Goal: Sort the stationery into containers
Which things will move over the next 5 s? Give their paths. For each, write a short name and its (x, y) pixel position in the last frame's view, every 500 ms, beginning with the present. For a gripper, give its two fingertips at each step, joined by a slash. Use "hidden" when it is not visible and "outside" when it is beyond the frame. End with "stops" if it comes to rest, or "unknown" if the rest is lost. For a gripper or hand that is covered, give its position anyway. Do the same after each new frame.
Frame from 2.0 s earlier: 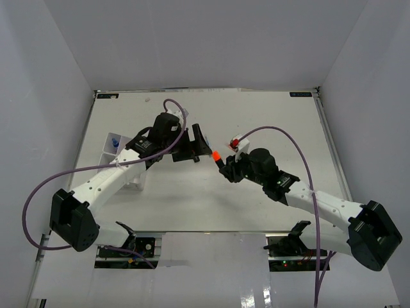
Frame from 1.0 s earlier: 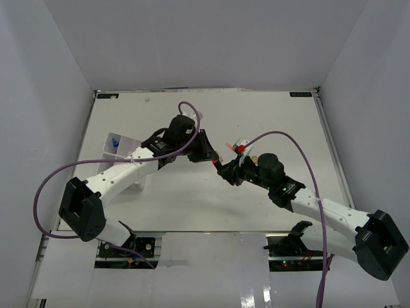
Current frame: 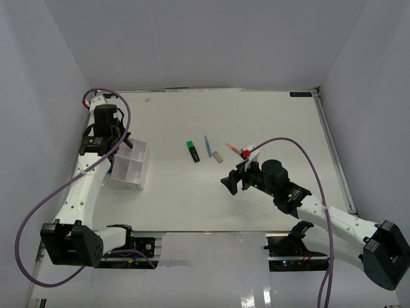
black highlighter with orange cap: (126, 141) (124, 150) (128, 151) (130, 150) hidden hidden hidden hidden hidden (130, 150) (130, 150)
black highlighter with green cap: (193, 151) (193, 151) (193, 151) (193, 151) (192, 152) (199, 158) (197, 156) (197, 155) (168, 143) (130, 138) (125, 148)
robot's left gripper: (119, 133)/(122, 131) (115, 142)/(121, 139) (113, 146)/(132, 137) (119, 142)/(139, 134) (135, 147)/(151, 139) (166, 151)/(181, 144) (184, 150)/(196, 144) (194, 148)/(197, 147) (167, 136)/(171, 135) (124, 130)/(127, 128) (118, 139)/(125, 137)
robot's right gripper: (221, 179)/(235, 166) (222, 179)/(237, 166) (217, 173)/(233, 161) (193, 161)/(208, 151) (194, 160)/(201, 156) (206, 170)/(210, 167) (201, 165)/(205, 161) (201, 164)/(204, 160) (206, 172)/(220, 158) (219, 177)/(235, 164) (223, 176)/(239, 164)

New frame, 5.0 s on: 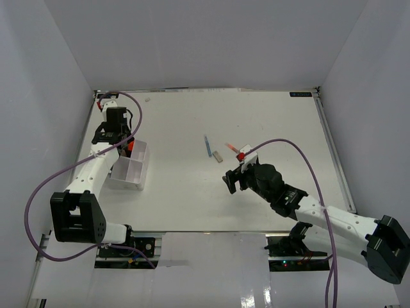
thin blue pen: (208, 146) (208, 146) hidden hidden hidden (183, 156) (182, 156) (175, 157) hidden hidden hidden
robot's left gripper: (118, 140)/(125, 137) (117, 142)/(136, 134) (126, 143)/(146, 136) (136, 149)/(154, 144) (146, 152)/(162, 145) (160, 152)/(174, 144) (175, 149)/(177, 148) (164, 146)/(166, 145) (113, 148)/(116, 146) (112, 161)/(114, 159) (111, 166)/(123, 157)
robot's right gripper: (223, 177)/(240, 165) (218, 165)/(237, 154) (203, 155)/(216, 148) (206, 151)/(212, 149) (209, 156)/(210, 156) (190, 161)/(191, 160) (186, 161)/(186, 160) (186, 169)/(198, 152) (210, 176)/(225, 162) (216, 176)/(231, 162) (228, 158)/(246, 150)

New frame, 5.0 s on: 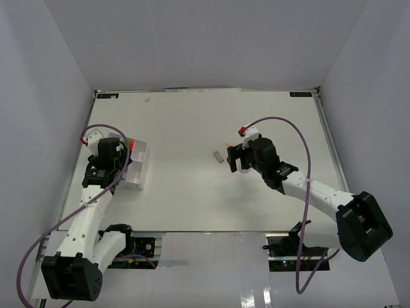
thin orange pen: (234, 150) (236, 151) (236, 150) (230, 144) (212, 143) (202, 150) (202, 151) (195, 150) (148, 147) (118, 163) (120, 170)
robot's left gripper: (111, 166)/(123, 157) (118, 158)/(138, 148) (134, 162)/(153, 155) (148, 157)/(163, 148) (172, 149)/(186, 141) (185, 147)/(196, 141) (194, 146)/(199, 143) (192, 141)/(194, 140) (137, 142)/(139, 141) (112, 160)/(115, 158) (109, 164)/(115, 160)
robot's right gripper: (228, 158)/(246, 150) (235, 153)/(249, 147) (237, 155)/(242, 153) (236, 148)/(238, 147) (206, 154)/(207, 152) (204, 155)/(205, 154) (204, 154)/(205, 152) (202, 164)/(213, 148) (220, 167)/(236, 154) (226, 165)/(243, 154) (236, 164)/(255, 158)

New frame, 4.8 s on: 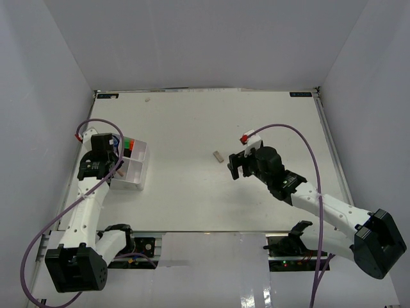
clear tape roll: hidden (245, 166) (245, 166) (244, 165) (244, 164) (233, 158) (229, 157) (228, 158) (221, 156) hidden hidden
robot's left gripper: (111, 165)/(113, 163) (107, 166)/(118, 159) (110, 157)/(129, 145) (127, 156)/(145, 147) (148, 154)/(164, 146) (198, 159)/(215, 154) (214, 156)/(228, 152) (222, 154)/(229, 153) (221, 153)/(225, 153) (173, 148)/(177, 147) (131, 167)/(135, 166)
robot's right gripper: (228, 164)/(246, 155) (239, 166)/(260, 161) (246, 163)/(259, 162) (247, 166)/(255, 166) (248, 164)/(249, 164) (235, 154)/(237, 154) (232, 154)/(233, 153) (230, 154)/(232, 153) (225, 156)/(236, 152) (229, 158)/(244, 152) (230, 162)/(246, 156)

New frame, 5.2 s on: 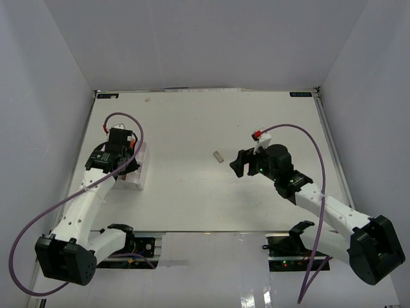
small tan eraser: hidden hidden hidden hidden hidden hidden (221, 159) (215, 160) (214, 160) (214, 160) (181, 149)
robot's left gripper: (129, 168)/(133, 166) (129, 167)/(133, 166) (126, 167)/(135, 164) (128, 167)/(148, 161) (136, 161)/(156, 155) (149, 161)/(167, 154) (189, 157)/(204, 152) (205, 160)/(217, 156) (210, 158)/(218, 156) (214, 157)/(216, 156) (185, 148)/(187, 148)
robot's right gripper: (230, 163)/(246, 157) (233, 164)/(250, 158) (238, 162)/(256, 158) (247, 157)/(262, 155) (252, 161)/(260, 160) (251, 163)/(255, 163) (218, 162)/(221, 158) (212, 163)/(215, 158) (212, 162)/(214, 157) (212, 161)/(214, 156) (214, 168)/(227, 150)

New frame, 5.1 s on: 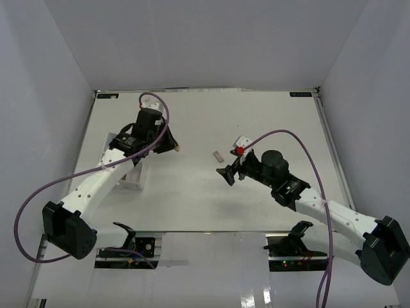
small tan eraser: (177, 148) hidden hidden (142, 153) (142, 153) hidden hidden hidden hidden hidden (142, 153)
grey rectangular eraser: (218, 157) (218, 157) (218, 157) (218, 157) (218, 157) (213, 156) (204, 154) (203, 154) (199, 151) (179, 146) hidden
robot's left gripper: (174, 145)/(177, 144) (134, 140)/(137, 139) (135, 144)/(139, 143) (135, 147)/(142, 145) (138, 143)/(155, 138) (168, 150)/(182, 144) (192, 152)/(203, 148) (202, 151)/(204, 150) (200, 148)/(201, 147) (169, 142)/(171, 141) (138, 140)/(140, 139)
robot's right gripper: (216, 169)/(229, 152) (222, 171)/(236, 157) (220, 167)/(236, 154) (220, 166)/(232, 157) (217, 160)/(222, 157) (209, 165)/(212, 162) (202, 155)/(205, 151) (203, 157)/(205, 153) (206, 166)/(218, 148) (229, 166)/(247, 154) (231, 169)/(249, 157)

